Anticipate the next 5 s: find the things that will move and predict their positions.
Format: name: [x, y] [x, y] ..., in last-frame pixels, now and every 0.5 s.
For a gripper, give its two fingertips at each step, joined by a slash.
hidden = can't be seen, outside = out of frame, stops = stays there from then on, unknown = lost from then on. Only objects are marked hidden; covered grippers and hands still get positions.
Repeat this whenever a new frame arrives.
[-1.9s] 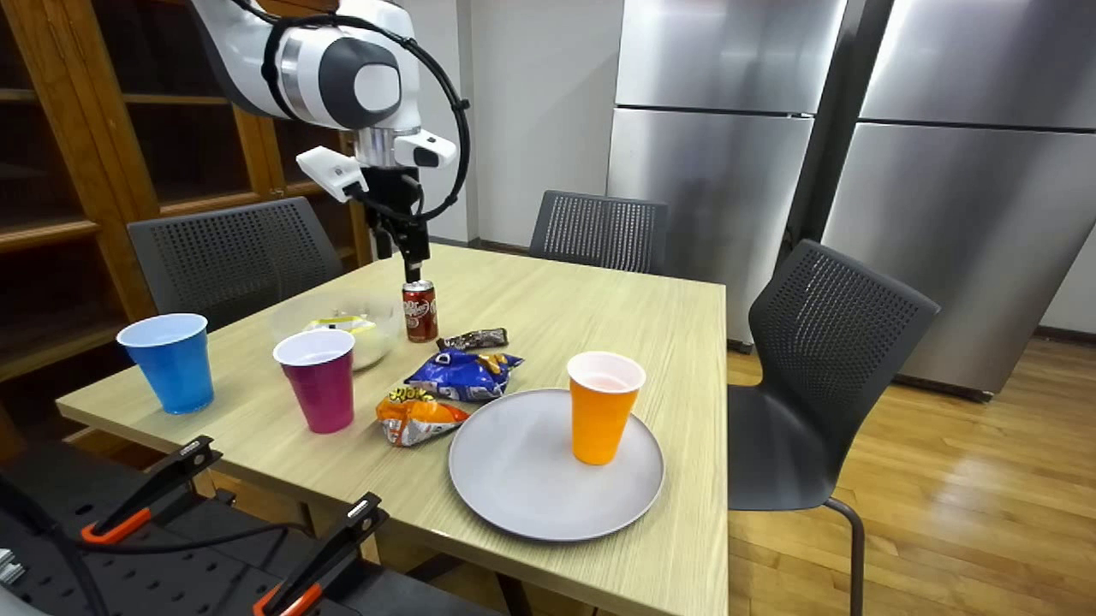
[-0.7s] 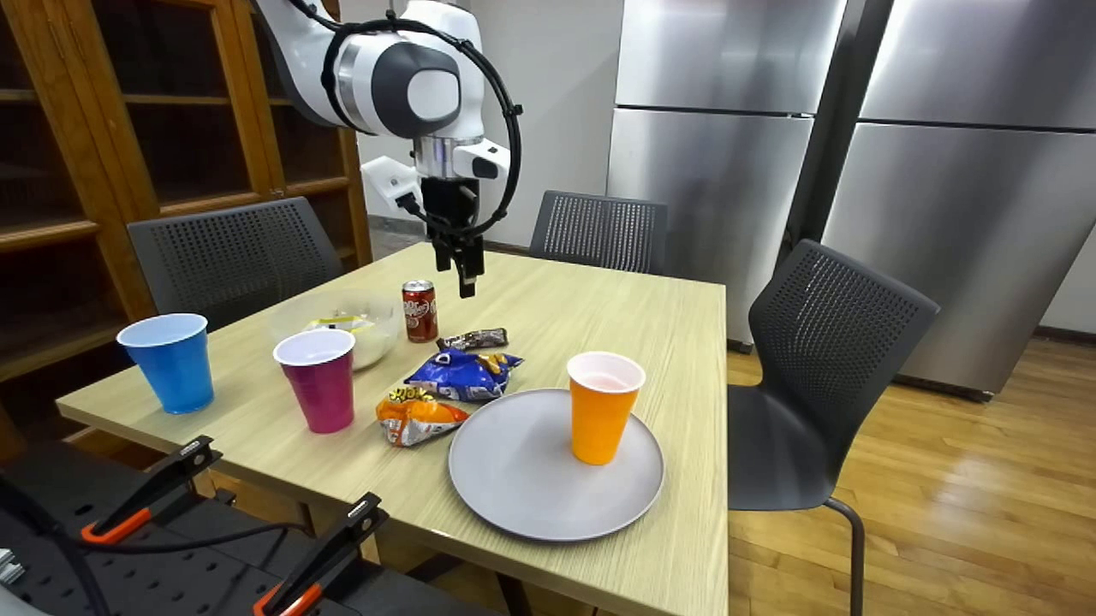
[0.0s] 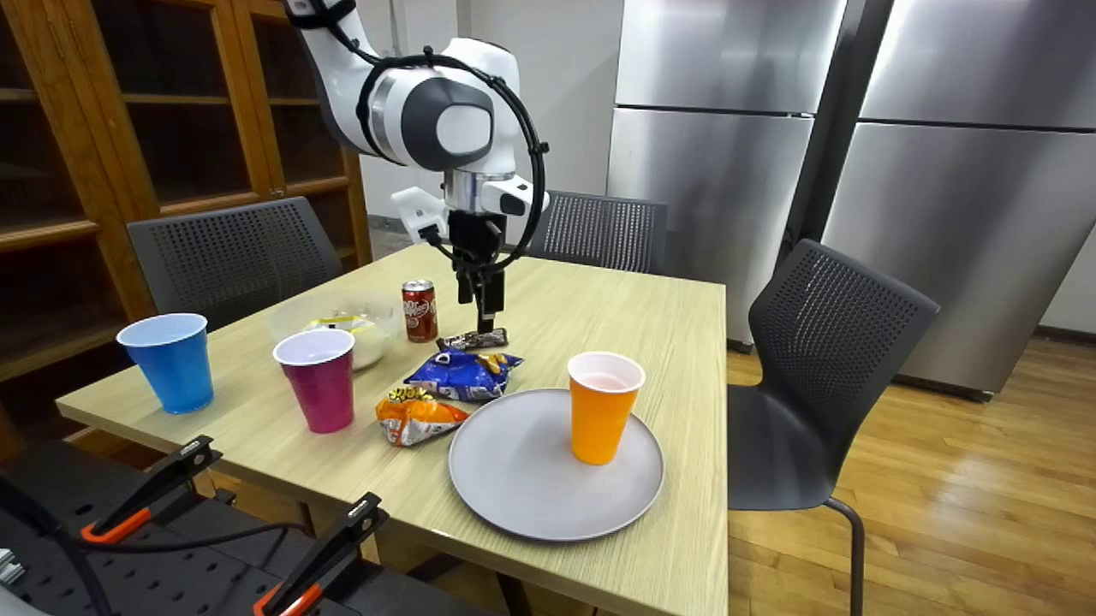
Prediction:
blue chip bag: [462, 375] [462, 375] [462, 375] [462, 374] [461, 367] [461, 358] [464, 340] [447, 310] [427, 278] [379, 272] [339, 277]
gripper: [486, 331]/[464, 304] [478, 349]/[457, 322] [474, 359]/[454, 332] [473, 366]/[454, 339] [470, 363]/[461, 351] [468, 355]/[467, 354] [471, 334]/[471, 334] [467, 291]/[466, 291] [436, 265]/[436, 265] [385, 260]/[385, 260] [344, 265]/[343, 264]

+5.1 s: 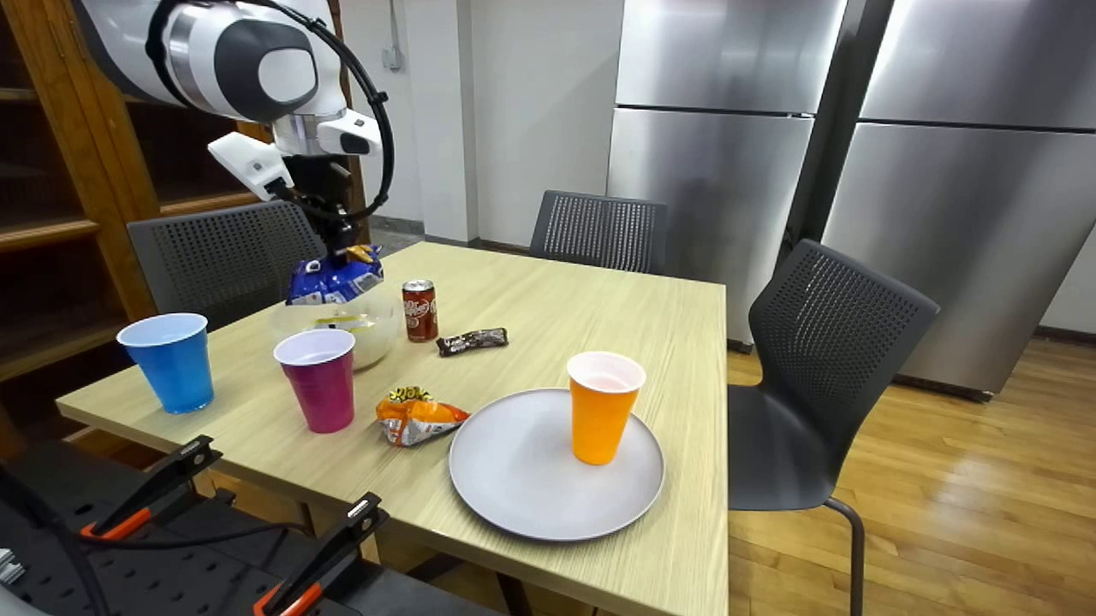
blue chip bag: [334, 277] [321, 281] [317, 286] [320, 297] [324, 306] stops
gripper: [340, 265]/[340, 264] [321, 269]/[320, 269] [319, 274]/[318, 274] [323, 286]/[323, 286] [326, 299]/[326, 299] [332, 301]/[325, 297] [345, 291]/[317, 277] [360, 266]/[325, 246] [378, 257]/[342, 237] [406, 264]/[369, 243] [433, 281]/[400, 257]

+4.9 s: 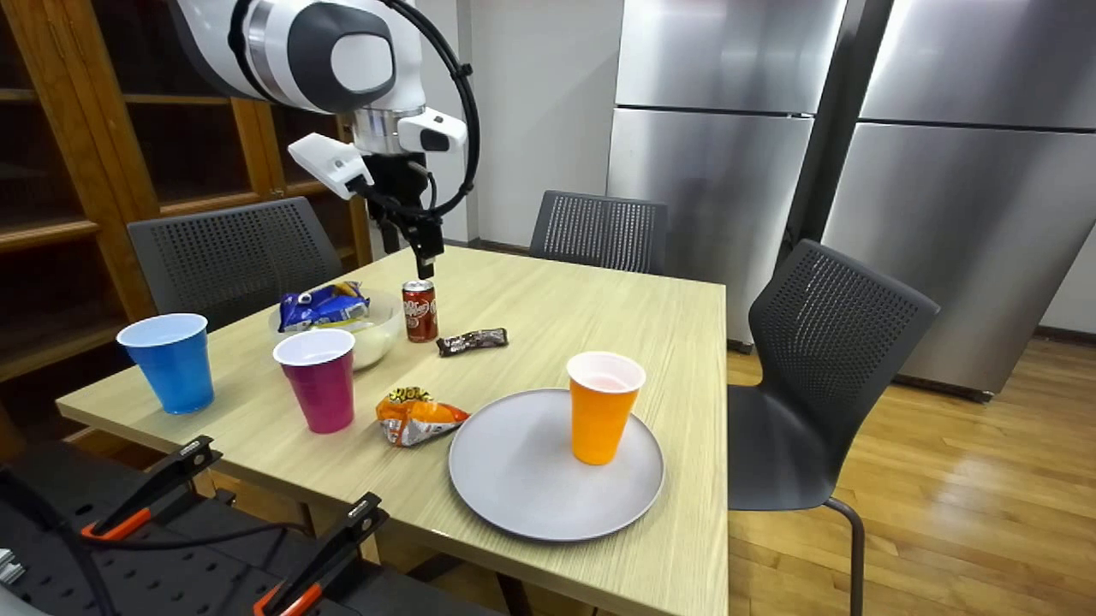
orange chip bag: [418, 416] [418, 416] [418, 416] [418, 416] [418, 416] [418, 416] [418, 416] [418, 416] [424, 413] [426, 403] [428, 381]
gripper: [427, 275]/[392, 253] [442, 296]/[412, 269] [436, 326]/[409, 297] [423, 362]/[399, 330] [409, 385]/[393, 349] [398, 400]/[388, 362] [402, 401]/[395, 362] [412, 399]/[404, 362] [416, 399]/[411, 370] [416, 391]/[415, 383] [418, 381]/[418, 381]

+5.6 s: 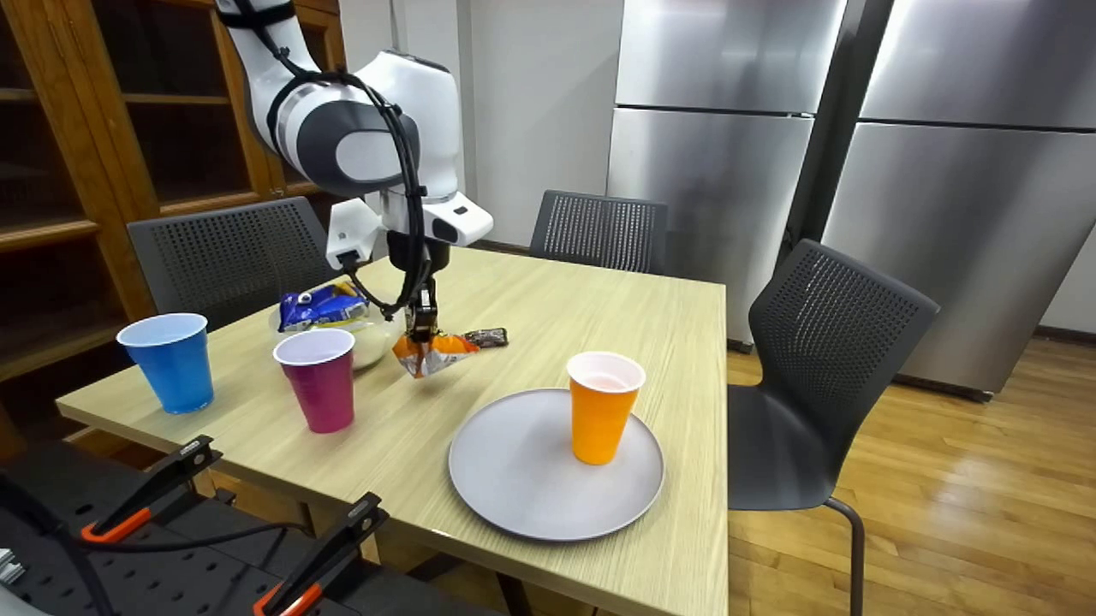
orange chip bag: [431, 352] [428, 317] [414, 296] [391, 289] [371, 290] [353, 295] [348, 305] stops
gripper: [421, 340]/[421, 340] [419, 305]/[419, 304] [404, 285]/[403, 285] [381, 280]/[380, 280] [357, 277]/[357, 277] [339, 282]/[339, 282] [335, 296]/[335, 296] [340, 300]/[339, 299] [347, 307]/[343, 303] [360, 303]/[339, 287] [368, 282]/[340, 260]

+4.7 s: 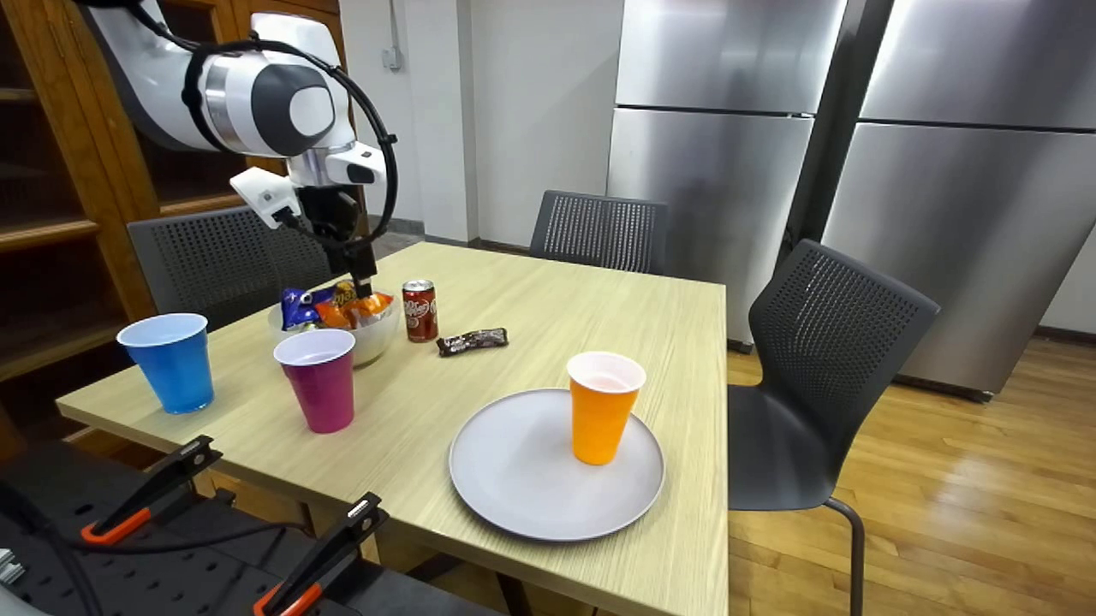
gripper: [365, 294]/[338, 273] [369, 276]/[340, 253] [375, 277]/[340, 257] [397, 281]/[353, 264] [424, 290]/[372, 276] [425, 290]/[373, 277] [419, 303]/[365, 289] [411, 319]/[354, 306] [399, 339]/[341, 326] [387, 358]/[327, 345] [377, 373]/[330, 363]

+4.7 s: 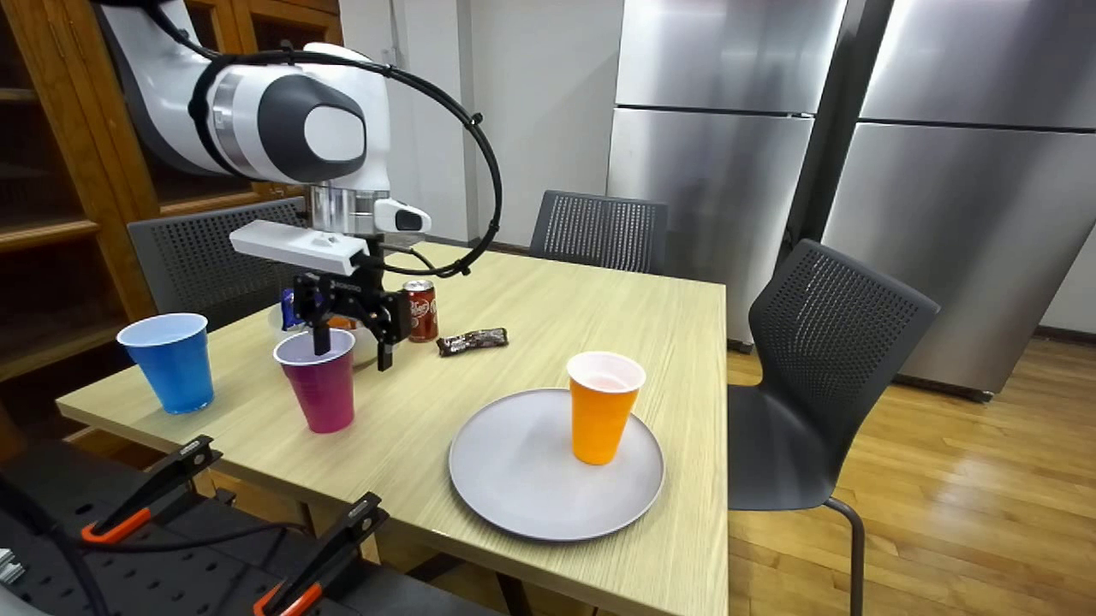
magenta plastic cup: [318, 380] [321, 378] [324, 376] [326, 370] [337, 352] [358, 338] [408, 336] [443, 343] [466, 347] [487, 351] [504, 363]
gripper: [383, 366]/[323, 353] [369, 374]/[339, 368] [353, 371]/[351, 371] [352, 365]/[350, 365] [361, 352]/[359, 351] [376, 342]/[374, 341] [425, 339]/[424, 338] [454, 349]/[453, 348] [470, 358]/[469, 356] [488, 364]/[487, 362] [505, 375]/[505, 373]

